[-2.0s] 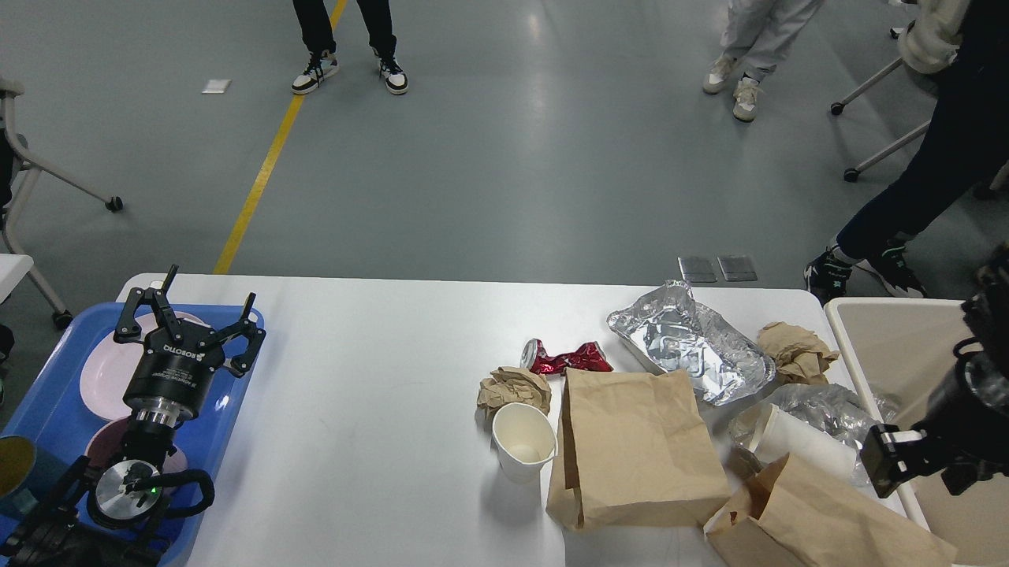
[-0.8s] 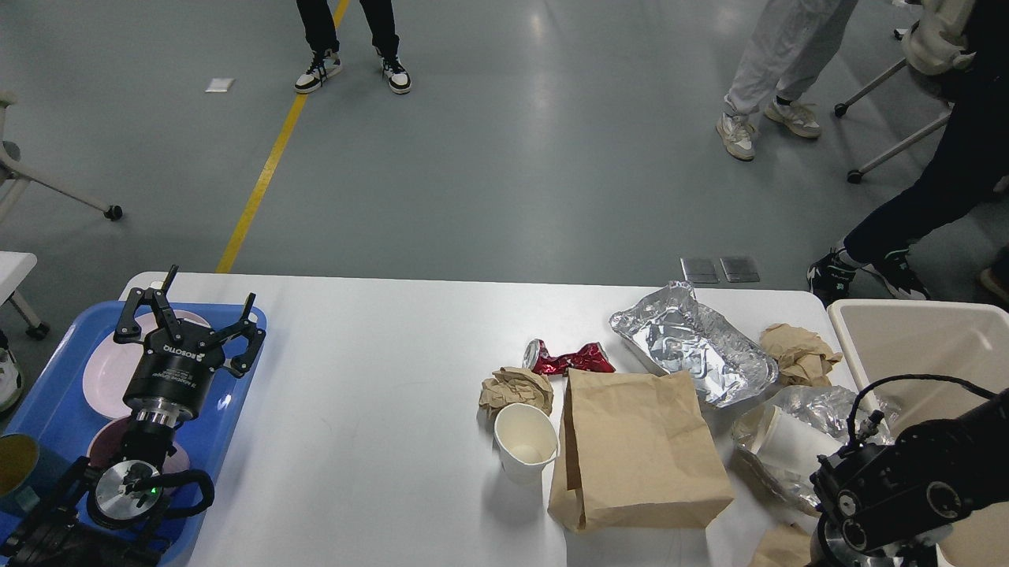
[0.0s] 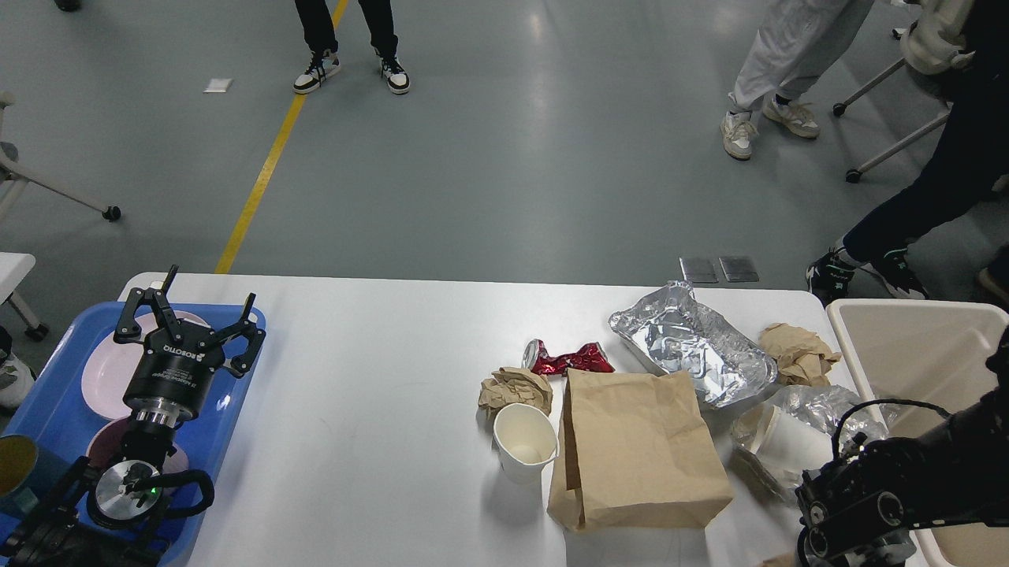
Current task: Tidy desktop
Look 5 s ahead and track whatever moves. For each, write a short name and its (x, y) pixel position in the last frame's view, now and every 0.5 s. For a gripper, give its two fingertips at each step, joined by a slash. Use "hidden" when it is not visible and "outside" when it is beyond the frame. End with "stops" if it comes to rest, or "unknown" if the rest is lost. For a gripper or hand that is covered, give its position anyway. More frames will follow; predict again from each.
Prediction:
creased brown paper bag: (788, 564) (832, 539) (902, 466) (916, 391) (967, 309) (972, 343) (970, 379) (963, 429) (957, 479) (934, 493) (918, 490)
robot's right gripper: outside (835, 532)/(835, 532) (903, 429)/(903, 429) (955, 323)/(955, 323) outside outside (1003, 383)/(1003, 383) outside (963, 465)/outside (994, 427)/outside (859, 297)/(942, 314)

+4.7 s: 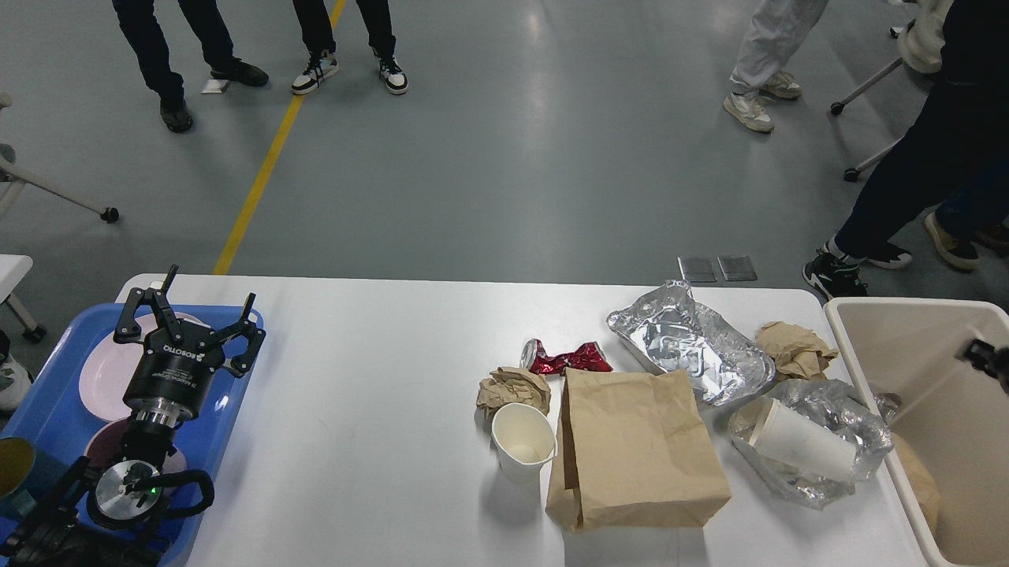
flat brown paper bag: (637, 452) (637, 452) (637, 452) (637, 452) (637, 452) (637, 452) (631, 465) (636, 478) (646, 486) (734, 405) (860, 329)
robot's right gripper: (970, 345)/outside (783, 289)/(872, 292) (744, 374)/(842, 375) (719, 418)/(786, 452) (689, 446)/(758, 462) (652, 465)/(719, 483) (658, 503)/(686, 510) (676, 533)/(676, 533) (680, 527)/(680, 527) (773, 455)/(773, 455) (909, 367)/(909, 367)

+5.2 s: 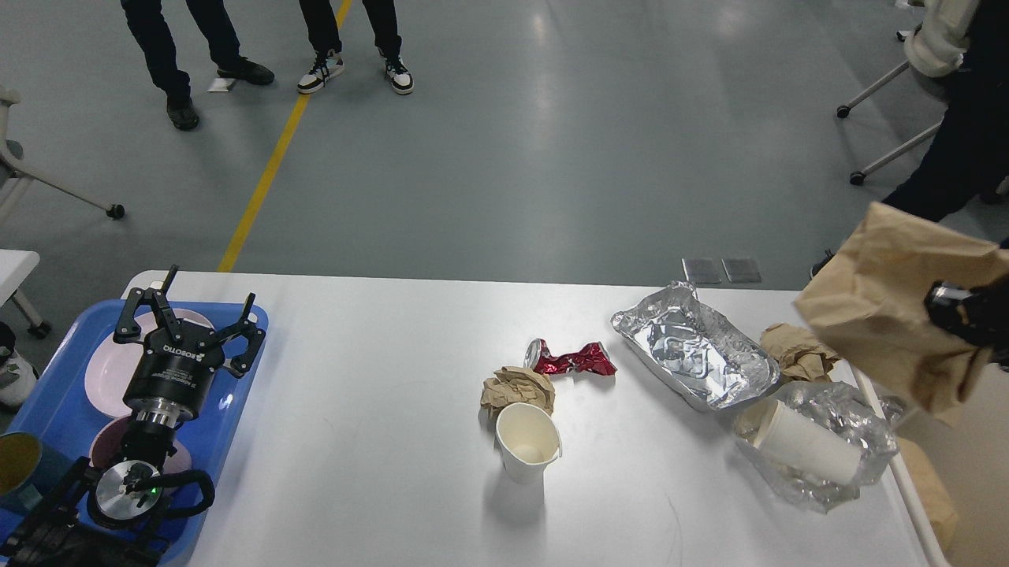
creased brown paper bag: (922, 493) (922, 493) hidden hidden hidden hidden hidden (929, 517) stops
flat brown paper bag: (903, 306) (973, 412) (959, 455) (957, 477) (956, 495) (950, 483) (941, 473) (916, 436) stops
robot's right gripper: outside outside outside (983, 492)/outside (986, 435)/outside (881, 341)/(973, 361) (796, 367)/(897, 372) (774, 370)/(872, 376) (826, 453)/(905, 487) (800, 482)/(854, 536) (785, 475)/(808, 529)

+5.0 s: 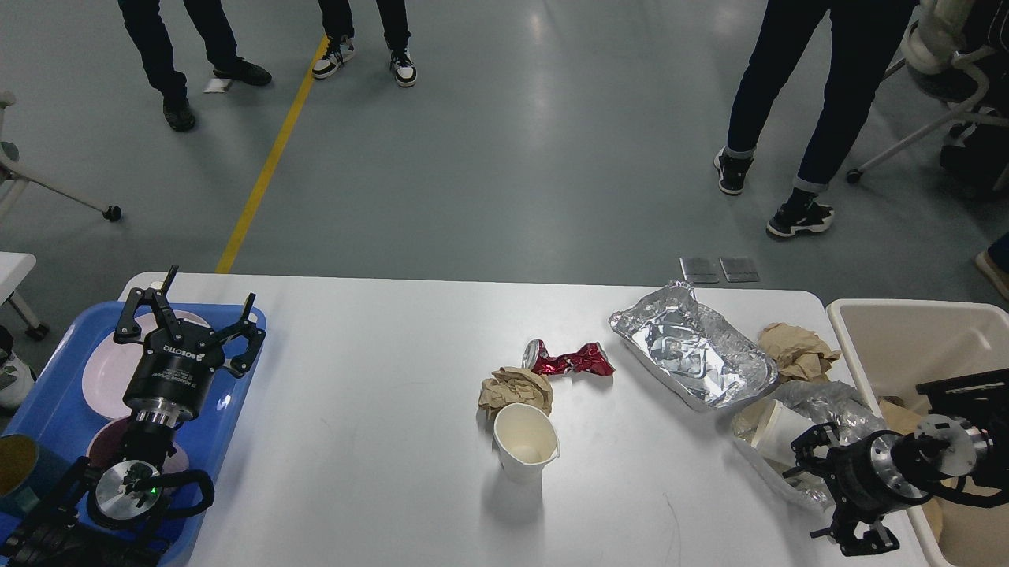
crumpled foil holding a paper cup: (810, 443) (807, 439) (806, 438) (809, 438) (810, 439) (810, 439) (810, 439) (810, 439) (810, 443) (846, 444) (923, 429)
robot's right gripper: (785, 473)/(807, 528) (780, 451)/(798, 519) (797, 401)/(868, 454) (787, 367)/(884, 390) (788, 303)/(868, 315) (740, 404)/(792, 380) (740, 478)/(783, 453) (742, 487)/(782, 465) (763, 476)/(763, 476) (765, 483)/(765, 483) (864, 422)/(864, 422)

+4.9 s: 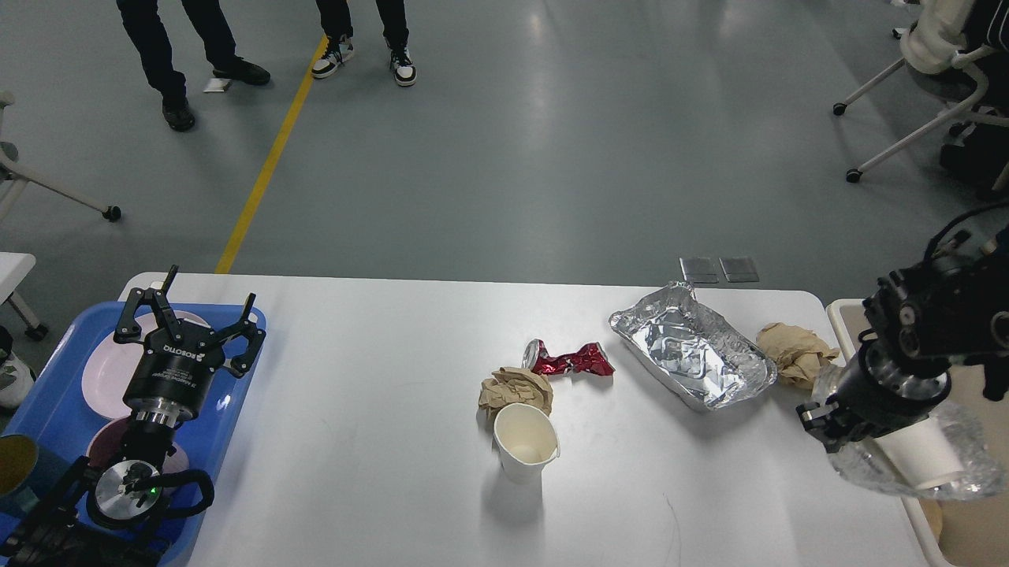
crumpled foil holding a paper cup: (910, 438) (969, 399) (999, 394) (982, 468) (978, 500) (954, 522) (945, 526) stops
robot's right gripper: (836, 442)/(836, 442) (916, 406)/(916, 406) (992, 380)/(992, 380) (963, 431)/(963, 431) (962, 453)/(962, 453) (936, 425)/(1002, 469) (934, 418)/(1002, 461) (872, 344)/(956, 369) (796, 315)/(897, 317) (769, 330)/(869, 327) (691, 274)/(753, 323)

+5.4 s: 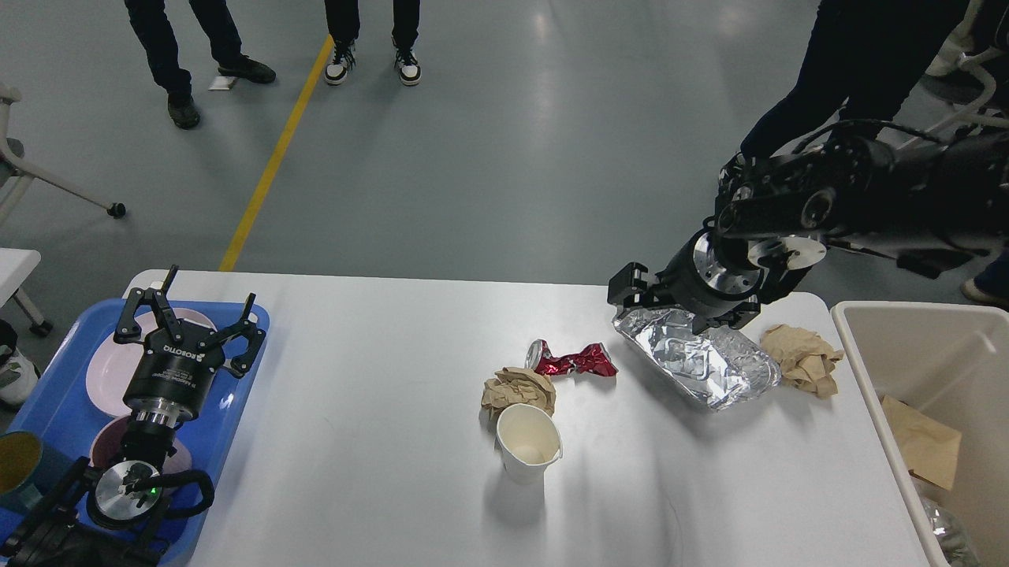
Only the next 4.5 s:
aluminium foil tray: (694, 346) (694, 346) (694, 346) (694, 346) (701, 362) (707, 381) (735, 365) (846, 346) (948, 367) (992, 423)
robot's right gripper: (620, 323)/(689, 328) (631, 367)/(685, 348) (644, 388)/(695, 367) (658, 385)/(673, 379) (665, 396)/(665, 396) (660, 403)/(660, 403) (676, 373)/(676, 373) (774, 336)/(774, 336) (897, 337)/(897, 337) (996, 404)/(996, 404)

